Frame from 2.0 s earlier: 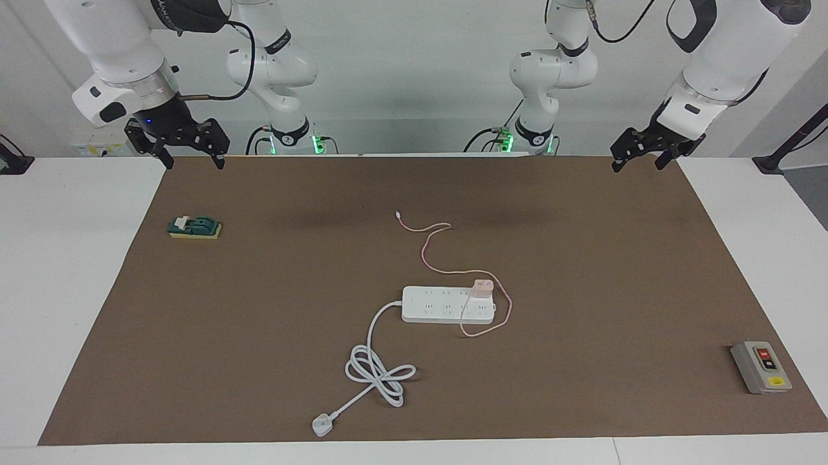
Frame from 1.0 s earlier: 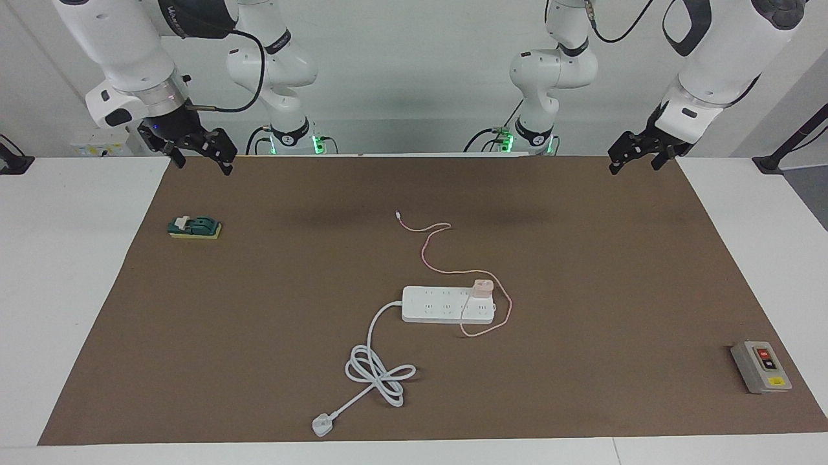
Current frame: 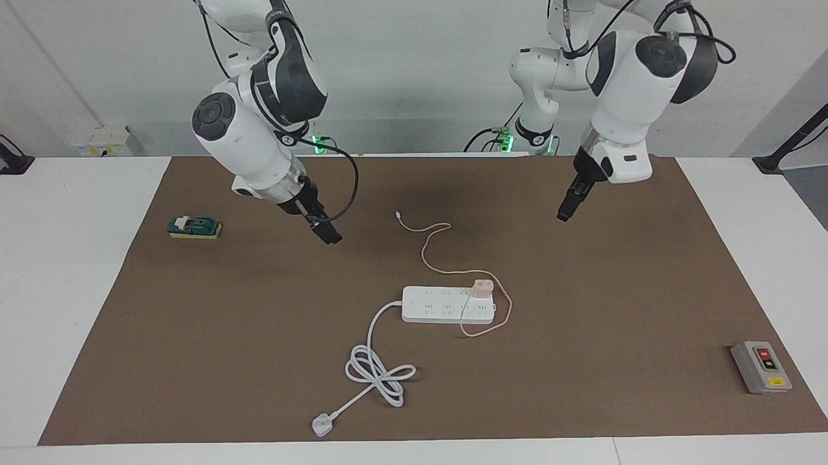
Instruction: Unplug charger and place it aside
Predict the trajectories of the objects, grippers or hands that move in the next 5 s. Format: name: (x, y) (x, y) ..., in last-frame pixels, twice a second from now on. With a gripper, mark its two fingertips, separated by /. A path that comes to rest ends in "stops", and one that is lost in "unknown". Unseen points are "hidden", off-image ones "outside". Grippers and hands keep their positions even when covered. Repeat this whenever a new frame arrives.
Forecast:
pink charger with cable: (483, 288) (483, 288) (483, 288) (483, 288) (483, 288) (483, 288) (483, 288) (484, 288) (487, 282) (498, 266) (515, 251)
robot's left gripper: (563, 220)/(578, 193) (531, 273)/(533, 241) (507, 304)/(505, 270) (498, 308)/(492, 274) (495, 309)/(487, 275) (486, 309)/(479, 277) (485, 303)/(482, 285) (484, 299)/(482, 288) (484, 298)/(482, 287) (498, 277)/(496, 266) (515, 259)/(518, 248)
robot's right gripper: (321, 212)/(338, 240) (374, 240)/(377, 274) (401, 259)/(403, 293) (408, 273)/(408, 307) (413, 284)/(413, 317) (419, 282)/(421, 315) (419, 288)/(420, 320) stops

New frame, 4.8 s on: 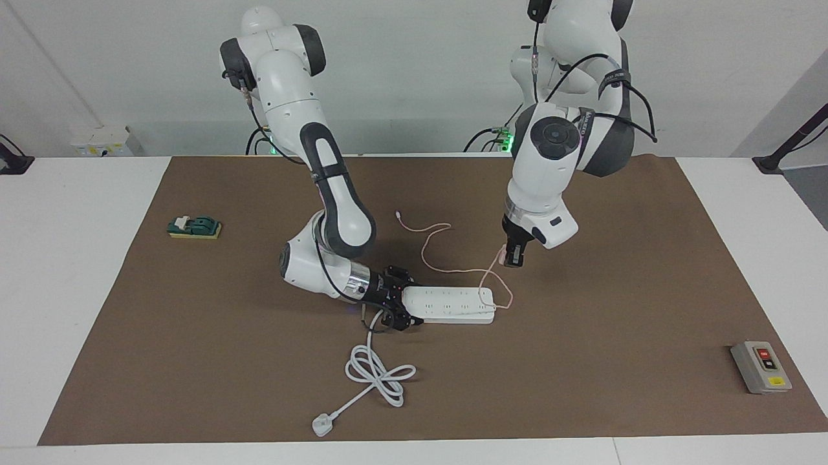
pink charger with cable: (508, 254) (530, 241) (578, 232) (595, 228) (593, 229) (594, 230) (599, 230) stops
robot's left gripper: (509, 265)/(510, 254) (526, 246)/(534, 237) (572, 232)/(583, 227) (585, 225)/(597, 224) (584, 229)/(595, 230) (588, 230)/(599, 231) (587, 231)/(600, 232) (606, 220)/(636, 222) (639, 208)/(671, 208) (646, 188)/(679, 183) (646, 177)/(681, 169)
robot's right gripper: (420, 290)/(421, 320) (422, 289)/(424, 321) (424, 285)/(426, 317) (408, 273)/(412, 306) (364, 260)/(369, 293) (321, 240)/(337, 267) (249, 241)/(281, 253) (188, 217)/(232, 216) (166, 173)/(213, 173) (164, 162)/(211, 162) (165, 162)/(213, 162)

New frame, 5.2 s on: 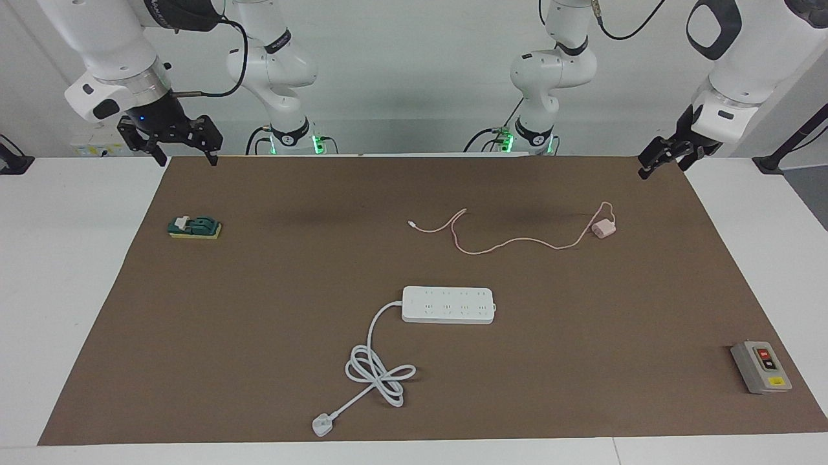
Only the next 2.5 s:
robot's left gripper: (646, 175)/(682, 167) (629, 177)/(668, 171) (626, 176)/(665, 173) (620, 177)/(660, 175) stops

